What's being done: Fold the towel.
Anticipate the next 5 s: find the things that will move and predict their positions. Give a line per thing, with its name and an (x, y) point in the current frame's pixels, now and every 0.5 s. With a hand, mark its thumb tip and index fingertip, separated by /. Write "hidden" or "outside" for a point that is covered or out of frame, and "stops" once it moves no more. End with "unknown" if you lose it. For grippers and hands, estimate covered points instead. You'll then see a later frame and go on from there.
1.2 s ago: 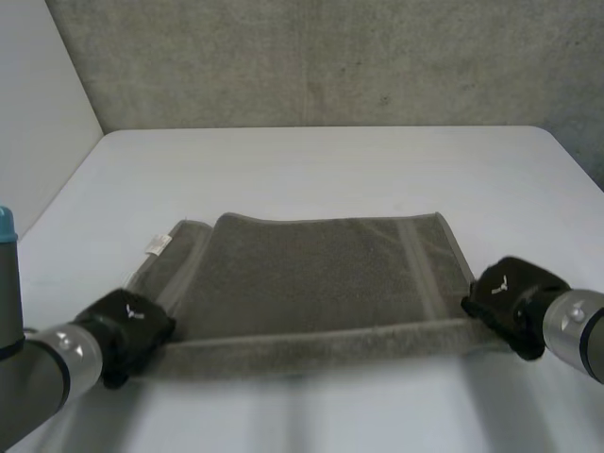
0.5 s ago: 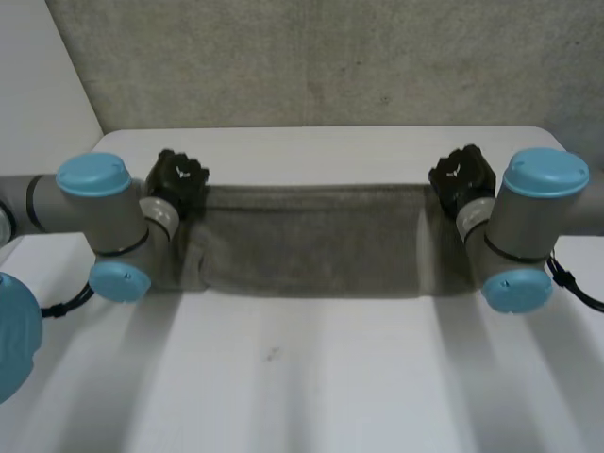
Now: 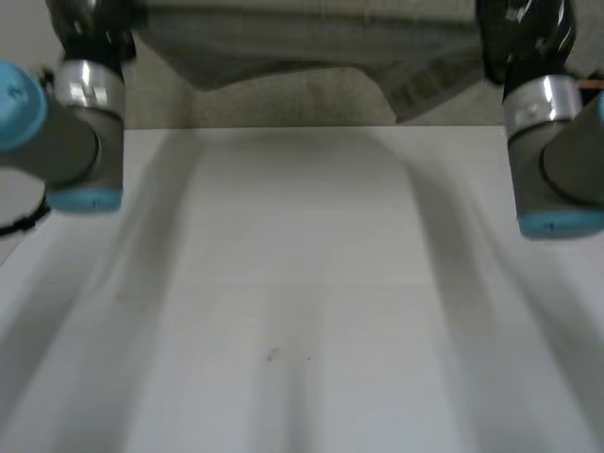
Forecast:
grey towel: (316, 42) (310, 222) (313, 242) (313, 272) (321, 272) (319, 254) (319, 254) (319, 254) (331, 256) (367, 266) (319, 266)
left robot hand: (130, 26)/(138, 11) (184, 243)/(192, 227) (165, 268)/(173, 254) (143, 298)/(152, 284) (165, 225)/(171, 209) (179, 213)/(196, 160) (157, 239)/(182, 157) (160, 273)/(176, 188) (162, 278)/(179, 193) stops
right robot hand: (491, 41)/(482, 24) (453, 244)/(444, 229) (482, 271)/(473, 256) (498, 302)/(489, 288) (485, 237)/(477, 223) (468, 205)/(454, 155) (491, 278)/(465, 211) (504, 293)/(488, 259) (517, 267)/(508, 248) (520, 229)/(509, 213) (262, 261)/(246, 233)

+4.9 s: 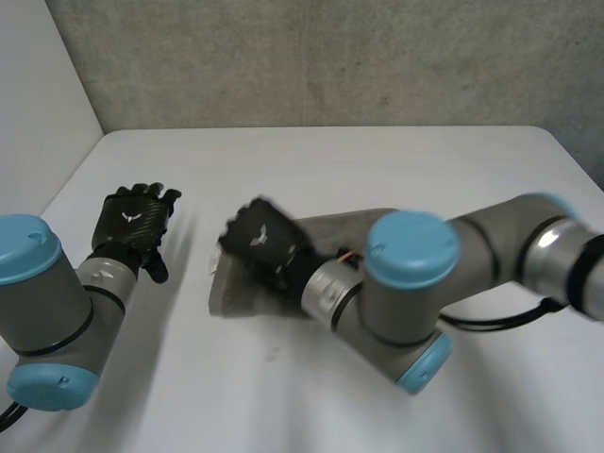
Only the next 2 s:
grey towel: (319, 265) (318, 267) (325, 269) (347, 276) (322, 282)
left robot hand: (162, 278)/(178, 193) (166, 284)/(184, 198) (174, 291)/(194, 206) (176, 287)/(196, 200) (181, 270)/(201, 178)
right robot hand: (236, 260)/(223, 244) (368, 265)/(337, 186) (427, 295)/(415, 270) (425, 283)/(419, 259) (269, 300)/(254, 283)

